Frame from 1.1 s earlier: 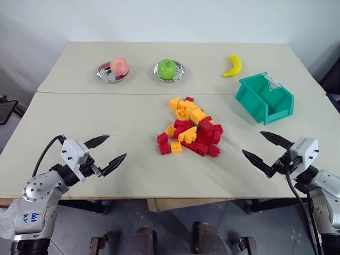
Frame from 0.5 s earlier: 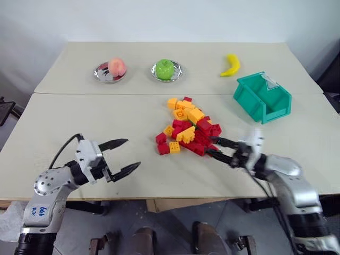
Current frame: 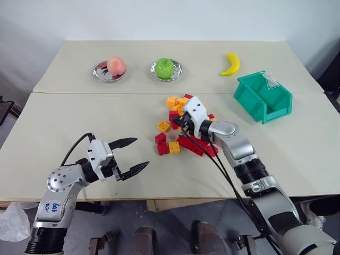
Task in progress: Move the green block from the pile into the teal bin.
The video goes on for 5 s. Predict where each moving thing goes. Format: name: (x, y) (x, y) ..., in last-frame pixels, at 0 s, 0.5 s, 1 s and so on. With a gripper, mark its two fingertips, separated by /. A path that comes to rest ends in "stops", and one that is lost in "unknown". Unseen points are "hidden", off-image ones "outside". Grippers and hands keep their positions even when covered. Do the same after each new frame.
green block: hidden hidden hidden (202, 118) (203, 118) (202, 118) (202, 117) (203, 117) (223, 107) (279, 82) (271, 89)
left gripper: (138, 139)/(149, 161) (138, 137)/(149, 159) (138, 135)/(150, 157) (139, 133)/(150, 156) (139, 132)/(151, 154) (145, 129)/(157, 153) (150, 126)/(161, 151) (152, 126)/(164, 150) (157, 124)/(169, 149) (172, 120)/(182, 147) (173, 115)/(184, 141)
right gripper: (174, 117)/(172, 119) (207, 121)/(201, 127) (243, 131)/(232, 141) (249, 131)/(234, 145) (211, 116)/(198, 128) (202, 110)/(189, 118) (201, 110)/(190, 118) (203, 110)/(194, 119) (224, 102)/(215, 111) (281, 81)/(268, 86) (278, 76)/(263, 85)

